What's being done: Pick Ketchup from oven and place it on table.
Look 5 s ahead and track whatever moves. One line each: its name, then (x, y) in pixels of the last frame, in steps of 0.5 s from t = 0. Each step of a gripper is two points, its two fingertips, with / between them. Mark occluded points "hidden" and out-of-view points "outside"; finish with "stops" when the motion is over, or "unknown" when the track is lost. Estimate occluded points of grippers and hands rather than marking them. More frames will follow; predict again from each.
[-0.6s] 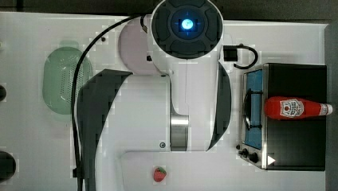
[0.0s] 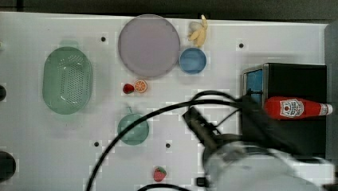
red ketchup bottle: (297, 108) (297, 108) (297, 108) (297, 108) (297, 108) (297, 108) (303, 106) (305, 100) (276, 74) hidden hidden
gripper: (227, 156)/(196, 121) (263, 131)/(245, 97) (302, 132)/(294, 100) (318, 130)/(316, 100) (299, 122)/(299, 96) (291, 118)/(291, 96) (295, 118)/(294, 99) (305, 113)/(301, 90) (264, 89)/(252, 64) (192, 87)/(174, 71) (177, 113)/(162, 101)

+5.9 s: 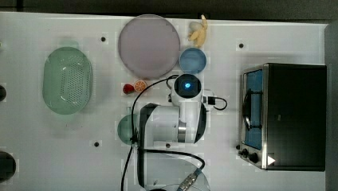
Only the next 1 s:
gripper: (192, 120)/(177, 104) (186, 120)/(169, 105) (205, 73)/(179, 45)

